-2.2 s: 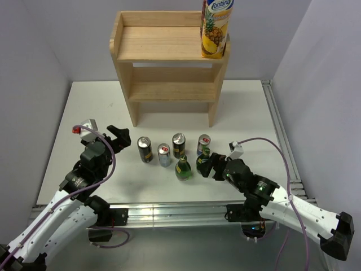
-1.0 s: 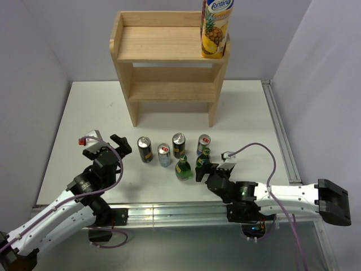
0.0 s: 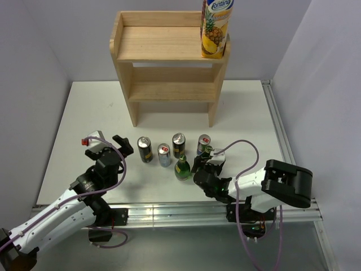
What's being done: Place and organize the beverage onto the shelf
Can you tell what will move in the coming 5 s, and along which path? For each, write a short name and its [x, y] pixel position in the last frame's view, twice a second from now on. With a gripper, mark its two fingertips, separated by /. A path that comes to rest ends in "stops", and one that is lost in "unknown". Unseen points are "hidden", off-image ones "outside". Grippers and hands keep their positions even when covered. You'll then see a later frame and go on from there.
green glass bottle: [205, 160] [203, 159] [198, 151] [195, 123] [195, 94] [199, 82] [200, 78] [200, 77] [200, 76] [200, 77] [200, 79]
robot's right gripper: [196, 158]/[211, 159] [196, 159]/[211, 160] [187, 151]/[205, 152] [185, 116]/[203, 116] [188, 98]/[205, 99] [188, 88]/[205, 90] [191, 84]/[207, 87] [193, 80]/[209, 84] [193, 79]/[211, 85] [190, 84]/[209, 88] [190, 88]/[209, 90]

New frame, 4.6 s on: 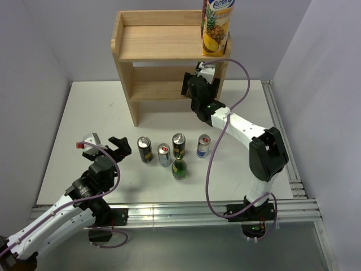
green glass bottle: [179, 168] [179, 168] [179, 168] [179, 168] [179, 168] [179, 168] [178, 167] [177, 167] [175, 160] [169, 113] [172, 83]
robot's right gripper: [189, 84]/[208, 88] [191, 89]/[210, 91] [189, 93]/[209, 95] [180, 136]/[201, 135] [178, 178]/[197, 173] [173, 181]/[190, 175] [166, 173]/[183, 168] [164, 167]/[178, 164] [166, 173]/[182, 168] [163, 116]/[181, 114] [166, 96]/[183, 95]

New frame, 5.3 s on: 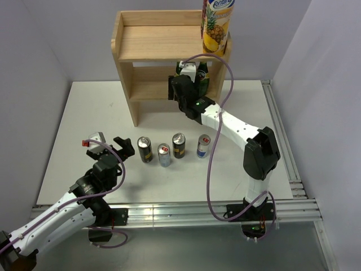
robot's left gripper: [111, 147]/[129, 139] [110, 146]/[128, 139] [110, 146]/[128, 139] [110, 146]/[128, 139] [110, 146]/[127, 139] [110, 146]/[127, 138] [113, 147]/[131, 140] [123, 146]/[142, 143] [132, 148]/[150, 147] [133, 149]/[152, 147] [135, 152]/[153, 148]
robot's right gripper: [174, 89]/[190, 89] [173, 86]/[189, 87] [175, 83]/[191, 86] [176, 84]/[193, 87] [175, 85]/[194, 88] [174, 92]/[194, 94] [173, 122]/[193, 121] [189, 123]/[211, 125] [194, 136]/[214, 137] [199, 138]/[219, 139] [204, 143]/[223, 145]

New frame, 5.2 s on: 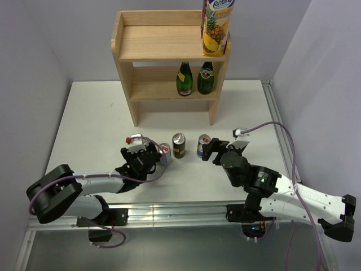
black and yellow can: [145, 150] [142, 149] [141, 145] [143, 108] hidden hidden hidden hidden hidden [139, 78] [139, 78]
robot's left gripper: [136, 152]/[154, 148] [139, 153]/[150, 150] [137, 151]/[149, 149] [140, 115]/[154, 113] [136, 95]/[149, 94] [136, 91]/[149, 89] [132, 87]/[144, 85] [133, 86]/[152, 82] [129, 91]/[149, 87] [129, 123]/[149, 119] [145, 168]/[164, 168]
robot's right gripper: [203, 145]/[223, 146] [204, 146]/[223, 148] [205, 147]/[224, 149] [204, 148]/[223, 149] [204, 149]/[222, 151] [202, 153]/[221, 154] stops

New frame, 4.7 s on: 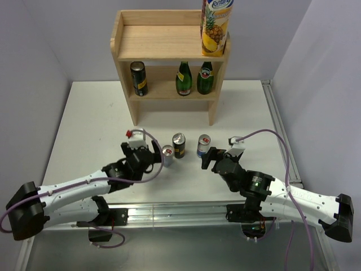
silver and blue can: [168, 156] [169, 157] [170, 157] [167, 156] [163, 153] [140, 104] hidden hidden hidden [127, 30] [127, 30]
robot's left gripper: [139, 149]/[159, 148] [145, 171]/[165, 171] [158, 170]/[177, 171] [158, 158]/[176, 159] [157, 155]/[168, 156] [142, 106]/[155, 104] [126, 54]/[141, 53] [129, 40]/[144, 39] [123, 42]/[137, 40] [123, 45]/[145, 43] [121, 48]/[145, 46]

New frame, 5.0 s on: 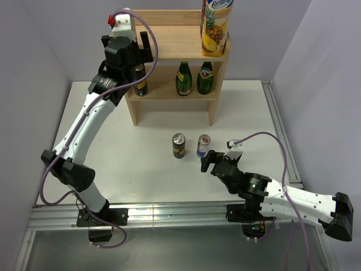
robot's left gripper: [121, 48]/[145, 46] [109, 72]/[134, 68] [150, 138]/[170, 143] [167, 152]/[185, 158] [172, 149]/[190, 153] [174, 141]/[185, 142] [164, 120]/[177, 120] [153, 97]/[167, 96] [154, 86]/[167, 85] [153, 84]/[165, 83] [149, 84]/[170, 83]

